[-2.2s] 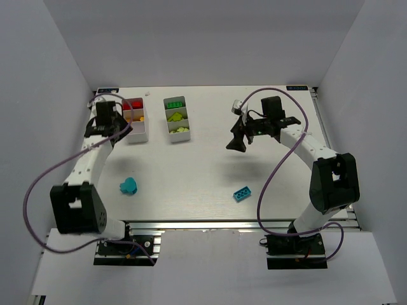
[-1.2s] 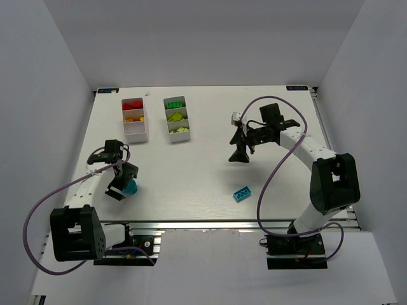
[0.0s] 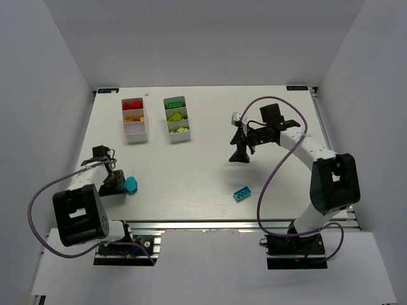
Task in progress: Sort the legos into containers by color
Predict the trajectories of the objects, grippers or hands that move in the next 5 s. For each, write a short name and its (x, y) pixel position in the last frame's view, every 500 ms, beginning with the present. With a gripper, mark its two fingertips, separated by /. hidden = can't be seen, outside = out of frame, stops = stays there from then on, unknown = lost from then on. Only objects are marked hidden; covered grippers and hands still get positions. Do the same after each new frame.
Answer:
teal rounded lego: (132, 185) (150, 174) (171, 166) (179, 166) (180, 169) (182, 171) (189, 160) (193, 158) (194, 156) (185, 148) (154, 135)
small teal lego: (125, 186) (144, 174) (164, 165) (166, 159) (155, 150) (146, 141) hidden hidden (139, 129) stops
robot's left gripper: (124, 192)/(124, 183) (138, 173)/(138, 165) (170, 163)/(172, 157) (173, 160)/(175, 153) (171, 160)/(173, 153) (142, 139)/(145, 132) (129, 119)/(135, 114) (134, 127)/(141, 124) (132, 130)/(143, 126) (125, 126)/(139, 120) (105, 139)/(119, 126)
robot's right gripper: (229, 160)/(230, 144) (211, 161)/(214, 149) (172, 157)/(181, 153) (171, 160)/(181, 156) (176, 161)/(180, 159) (184, 168)/(187, 165) (192, 158)/(195, 155) (194, 156)/(197, 153) (195, 155)/(198, 152) (189, 149)/(191, 144) (147, 136)/(148, 129)

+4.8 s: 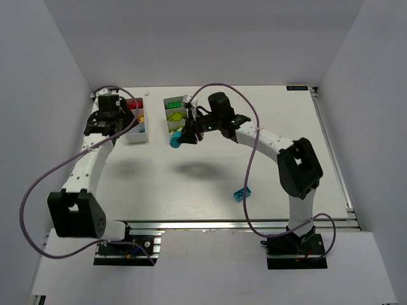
teal rounded lego: (176, 140) (144, 132) (134, 127) (132, 126) (135, 128) stops
robot's left gripper: (119, 130)/(133, 121) (98, 142)/(112, 127) (91, 151)/(107, 135) (92, 152)/(108, 137) (92, 153)/(108, 138) (103, 150)/(113, 141) (145, 152)/(158, 145) (213, 167)/(228, 175) (241, 182)/(253, 194) (241, 188)/(247, 194) (188, 153)/(196, 155)
robot's right gripper: (177, 141)/(178, 136) (136, 133)/(137, 125) (135, 132)/(136, 125) (135, 130)/(136, 123) (135, 133)/(137, 120) (143, 143)/(143, 128) (208, 174)/(205, 163) (258, 159)/(261, 152) (272, 144)/(273, 143) (271, 143)/(272, 142) (266, 149)/(267, 148)

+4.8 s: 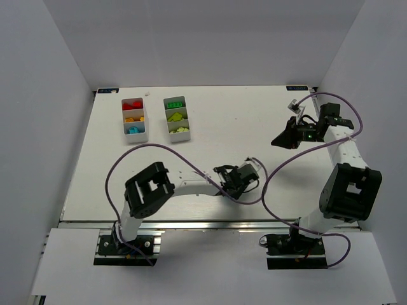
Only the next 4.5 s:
robot's left gripper: (230, 185)/(236, 190) (163, 127)/(170, 131) (131, 118)/(137, 123) (134, 122)/(139, 127) (134, 120)/(139, 126) (135, 120)/(139, 125) (131, 116)/(144, 130) (130, 109)/(148, 118) (124, 126)/(142, 121) (123, 126)/(141, 121)
robot's right gripper: (271, 143)/(272, 141) (263, 152)/(264, 150) (263, 152)/(264, 150) (263, 151)/(264, 149) (263, 151)/(264, 149) (263, 151)/(264, 149) (263, 152)/(264, 150) (261, 154)/(267, 143) (263, 126)/(275, 119) (267, 120)/(283, 117)

